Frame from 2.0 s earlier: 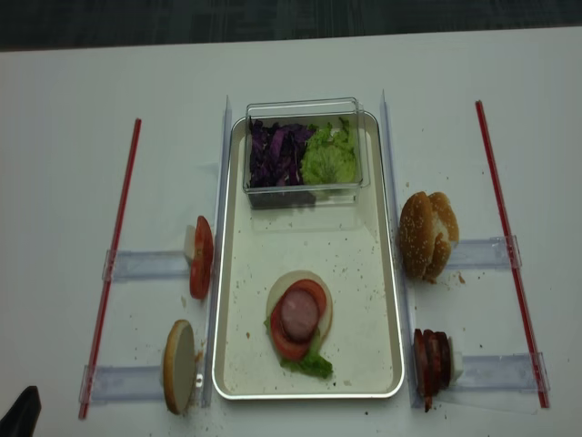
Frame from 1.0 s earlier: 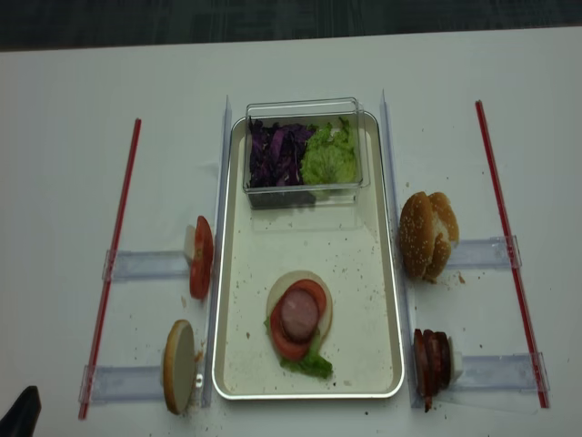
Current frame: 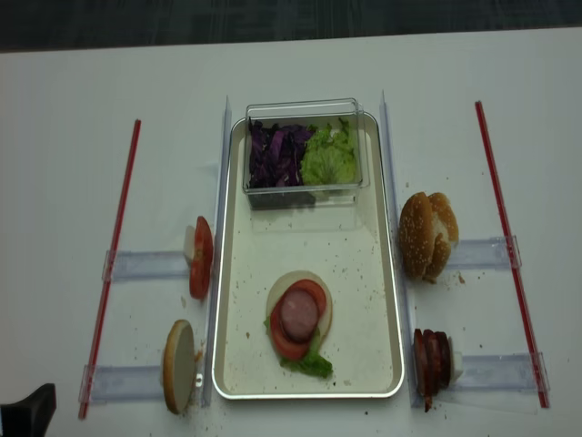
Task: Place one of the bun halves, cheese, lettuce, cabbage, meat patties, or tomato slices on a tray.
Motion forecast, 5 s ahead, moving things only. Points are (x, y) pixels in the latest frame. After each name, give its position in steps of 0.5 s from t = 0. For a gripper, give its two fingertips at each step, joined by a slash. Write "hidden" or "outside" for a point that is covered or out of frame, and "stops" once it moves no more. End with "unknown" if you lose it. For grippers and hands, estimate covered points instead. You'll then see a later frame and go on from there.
black robot gripper: (0, 387)/(51, 385) (0, 406)/(69, 406) (19, 345)/(86, 346) (44, 265)/(103, 266) (70, 198)/(122, 198) (98, 150)/(145, 148) (123, 146)/(169, 149) (160, 138)/(204, 147) (209, 126)/(251, 140) (255, 140)/(290, 156) (259, 151)/(293, 165)

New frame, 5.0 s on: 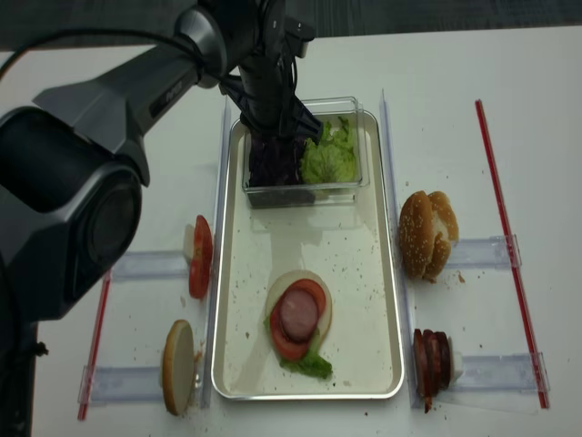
purple cabbage shreds: (275, 158) (275, 158) (275, 158) (275, 158) (275, 158) (272, 152) (269, 145) (266, 137) (262, 156) (242, 212) (235, 268)
black robot gripper: (259, 152)/(293, 166) (260, 155)/(293, 168) (264, 157)/(288, 167) (270, 160)/(282, 166) (272, 163)/(279, 166) (268, 147)/(275, 150) (266, 138)/(273, 141) (264, 130)/(271, 132) (260, 147)/(267, 151) (238, 202)/(246, 206) (231, 257)/(238, 260)

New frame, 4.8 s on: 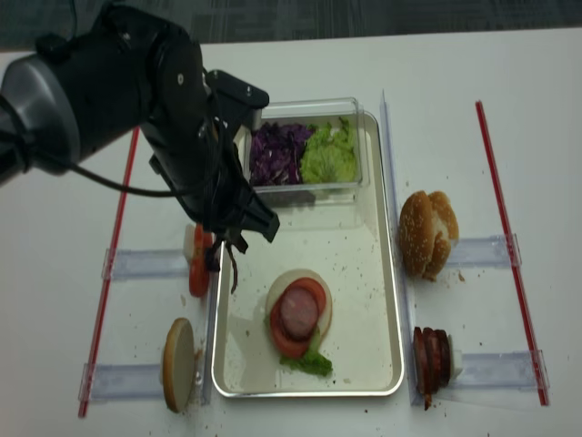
purple cabbage shreds: (225, 258) (250, 283) (268, 300) (275, 304) (282, 308) (283, 300) (285, 292) stops
black robot gripper: (220, 245)/(227, 249) (247, 274)/(255, 278) (267, 294)/(275, 298) (275, 300)/(283, 304) (283, 306)/(291, 310) (278, 301)/(302, 313) (273, 296)/(314, 316) (272, 291)/(315, 312) (279, 256)/(323, 279) (278, 257)/(321, 280) (266, 245)/(310, 267)

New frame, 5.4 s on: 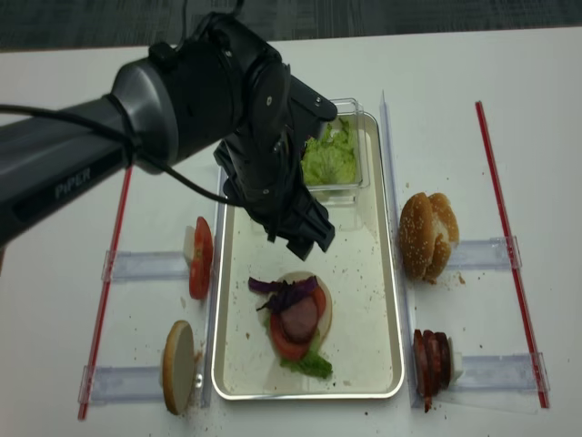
black robot gripper: (257, 237)/(302, 258) (192, 187)/(243, 208) (122, 169)/(177, 178) (69, 176)/(124, 174) (55, 202)/(111, 198) (38, 276)/(101, 273) (11, 339)/(80, 337) (0, 346)/(66, 345) (0, 350)/(58, 347) (0, 372)/(45, 369) (0, 390)/(34, 387)

